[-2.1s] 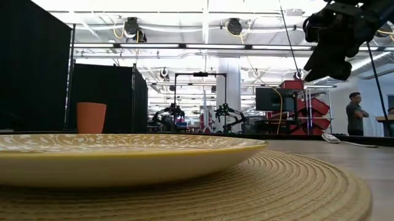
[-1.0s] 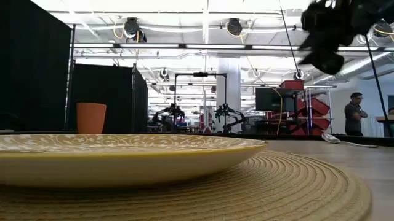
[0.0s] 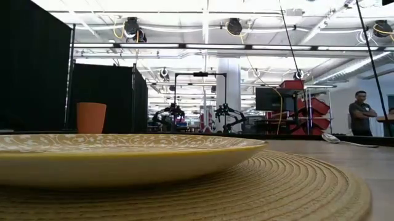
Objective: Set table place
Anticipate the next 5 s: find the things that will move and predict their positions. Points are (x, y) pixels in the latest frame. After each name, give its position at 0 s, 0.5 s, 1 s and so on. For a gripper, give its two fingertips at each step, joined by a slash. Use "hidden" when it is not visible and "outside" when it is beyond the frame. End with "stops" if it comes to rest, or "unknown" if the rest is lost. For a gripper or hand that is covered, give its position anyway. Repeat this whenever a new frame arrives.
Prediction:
left gripper: outside outside outside (153, 26)/(151, 31) (154, 25)/(152, 30) (155, 23)/(153, 29) (156, 22)/(154, 28) (156, 22)/(154, 27) (156, 20)/(154, 26) (157, 17)/(154, 23) (157, 17)/(155, 23)
right gripper: outside (251, 7)/(254, 9) (275, 50)/(280, 51) (299, 93)/(307, 94) outside outside outside outside outside outside outside

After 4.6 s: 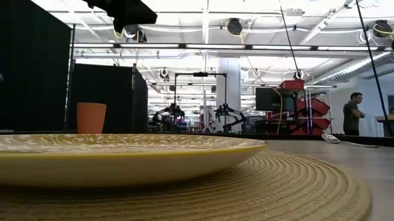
metal table knife: hidden hidden hidden hidden hidden hidden (368, 155) (356, 157) (353, 157) stops
right gripper: outside outside outside outside outside outside outside (380, 157)/(391, 159) (372, 158)/(390, 159) (362, 147)/(382, 149) (349, 121)/(364, 122)

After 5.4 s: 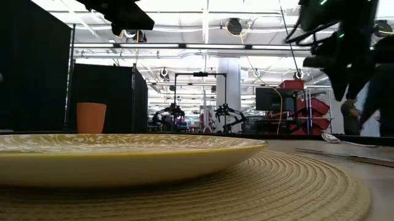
metal spoon: (346, 141) (346, 141) (346, 141) (342, 141) (342, 142) (348, 139) (366, 124) (377, 124) (378, 125) (377, 136) (376, 146)
right gripper: (339, 101)/(350, 101) (331, 131)/(345, 131) (336, 143)/(350, 141) (339, 144)/(345, 143) (340, 145)/(344, 144) (350, 142)/(355, 142) (377, 125)/(382, 125) outside outside outside outside

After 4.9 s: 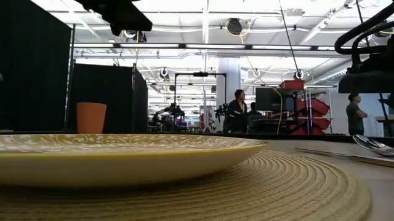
orange cup: (91, 119) (91, 119) (91, 119) (91, 119) (91, 119) (91, 119) (91, 119) (91, 119) (92, 119) (109, 115) (146, 111)
left gripper: (153, 24)/(150, 31) (153, 24)/(150, 31) (153, 24)/(150, 31) (153, 24)/(150, 31) (150, 39)/(147, 44) (128, 70)/(124, 73) (102, 90)/(97, 90) (87, 100)/(80, 99) (84, 106)/(78, 105) (100, 104)/(96, 105) (136, 98)/(132, 98)
right gripper: outside outside outside (390, 135)/(393, 138) (316, 104)/(324, 106) (264, 100)/(271, 104) (244, 104)/(250, 107) (244, 108)/(251, 111) (245, 108)/(251, 111) (245, 107)/(251, 110) (247, 96)/(253, 100)

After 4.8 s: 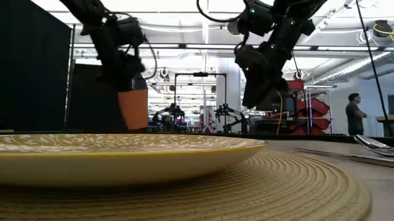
orange cup: (134, 110) (164, 112) (169, 114) (174, 116) (177, 117) (177, 117) (177, 117) (177, 117) (177, 117) (177, 117) (178, 113)
left gripper: (125, 98)/(121, 99) (151, 97)/(148, 98) (162, 98)/(158, 98) (173, 100)/(167, 98) (177, 90)/(172, 88) (167, 57)/(165, 56) (155, 31)/(153, 30) (146, 29)/(144, 27) (138, 41)/(135, 40) (135, 44)/(132, 44) (135, 44)/(132, 44)
right gripper: (243, 105)/(249, 109) (252, 83)/(259, 86) (253, 83)/(259, 86) (253, 83)/(260, 86) (248, 80)/(255, 84) (231, 71)/(237, 77) (210, 70)/(215, 78) (193, 82)/(201, 91) (190, 92)/(200, 101) (187, 95)/(197, 103) (191, 98)/(198, 103)

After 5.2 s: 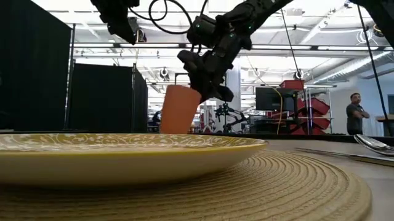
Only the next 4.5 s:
orange cup: (179, 111) (212, 109) (244, 107) (269, 107) (264, 113) (261, 118) stops
left gripper: (135, 44)/(132, 44) (135, 47)/(133, 47) (136, 50)/(133, 50) (136, 53)/(134, 53) (137, 52)/(134, 52) (138, 51)/(135, 51) (138, 51)/(136, 51) (140, 36)/(137, 37) (138, 23)/(136, 26) (135, 10)/(134, 14)
right gripper: (194, 100)/(198, 103) (223, 94)/(228, 97) (253, 89)/(258, 91) (276, 85)/(282, 87) (274, 92)/(279, 94) (270, 92)/(276, 95) (264, 83)/(271, 87) (273, 54)/(279, 60) outside outside

